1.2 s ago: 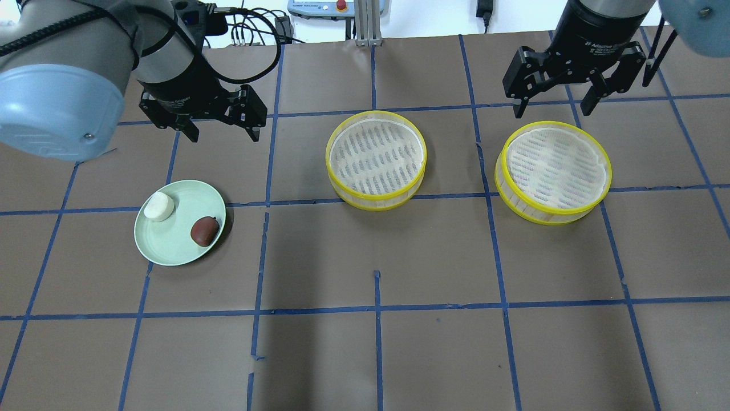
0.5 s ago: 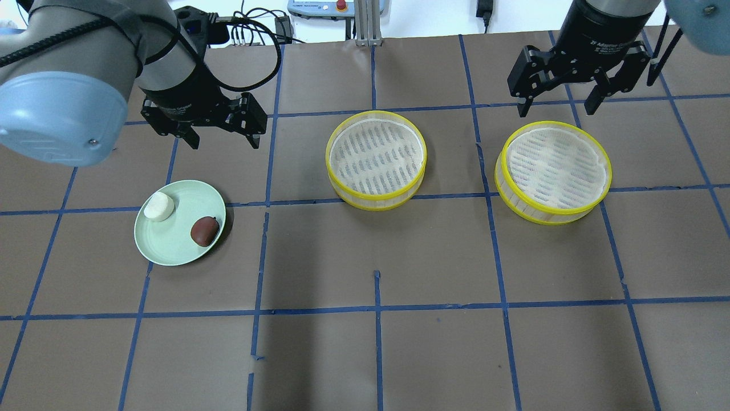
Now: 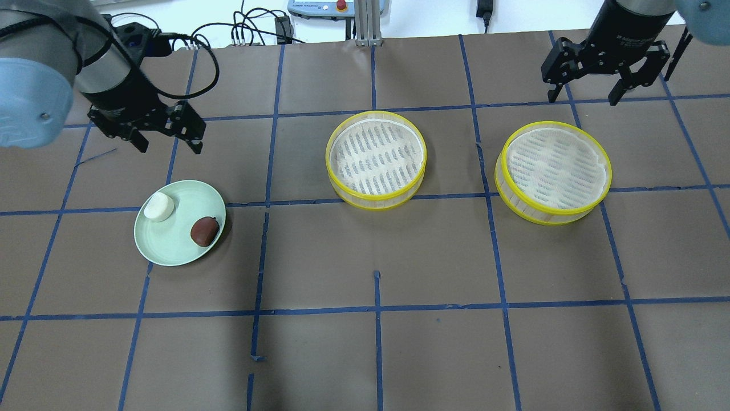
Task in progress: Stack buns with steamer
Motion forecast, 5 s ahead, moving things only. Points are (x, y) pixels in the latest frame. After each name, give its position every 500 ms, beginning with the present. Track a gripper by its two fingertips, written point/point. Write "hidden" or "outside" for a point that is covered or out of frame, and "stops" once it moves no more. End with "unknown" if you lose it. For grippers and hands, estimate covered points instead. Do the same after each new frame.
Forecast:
white bun: (159, 207) (159, 207) (159, 206) (168, 198) (176, 190) (253, 176) (372, 157) (366, 168) (354, 169) stops
yellow-rimmed steamer basket: (553, 172) (553, 172) (553, 172) (553, 172) (553, 172) (553, 172) (553, 172) (557, 167) (557, 139) (516, 109) (423, 119)
robot's left gripper: (150, 150)/(199, 151) (123, 181)/(159, 190) (136, 197)/(164, 209) (151, 210)/(162, 214) (155, 202)/(160, 203) (247, 173)/(253, 172) (367, 157)/(374, 155) (344, 149)/(376, 139) (212, 171)/(252, 176) (174, 202)/(205, 214) (189, 220)/(216, 230)
robot's right gripper: (552, 100)/(607, 103) (582, 93)/(632, 95) (597, 110)/(644, 108) (594, 132)/(638, 129) (586, 154)/(628, 151) (584, 161)/(626, 157) (585, 162)/(620, 159) (602, 162)/(610, 162) (615, 133)/(619, 133) (569, 109)/(573, 109) (473, 128)/(477, 129)

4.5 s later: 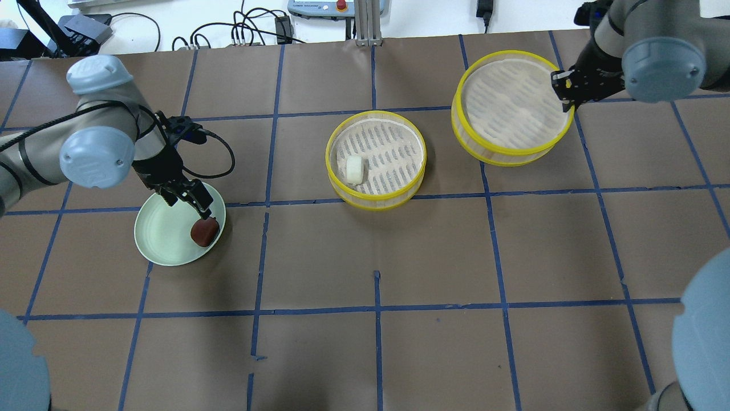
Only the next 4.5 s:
brown bun: (204, 231) (202, 232) (230, 208) (260, 183) (291, 157) (323, 154) (355, 153) (373, 154) stops
yellow-rimmed steamer basket: (513, 108) (420, 120) (401, 128) (390, 135) (380, 143) stops
robot's left gripper: (175, 203)/(206, 215) (190, 221)/(216, 231) (199, 223)/(206, 226) (196, 188)/(201, 189) (281, 155)/(288, 154) (349, 138)/(356, 135) (350, 138)/(365, 130) (312, 127)/(352, 108) (219, 117)/(271, 114) (192, 121)/(249, 121)
robot's right gripper: (565, 109)/(569, 109) (470, 129)/(474, 130) (442, 150)/(445, 151) (431, 157)/(435, 157) (429, 155)/(433, 156) (427, 155)/(432, 156) (421, 150)/(439, 153) (450, 117)/(487, 123) (537, 95)/(586, 101) (509, 116)/(567, 116)

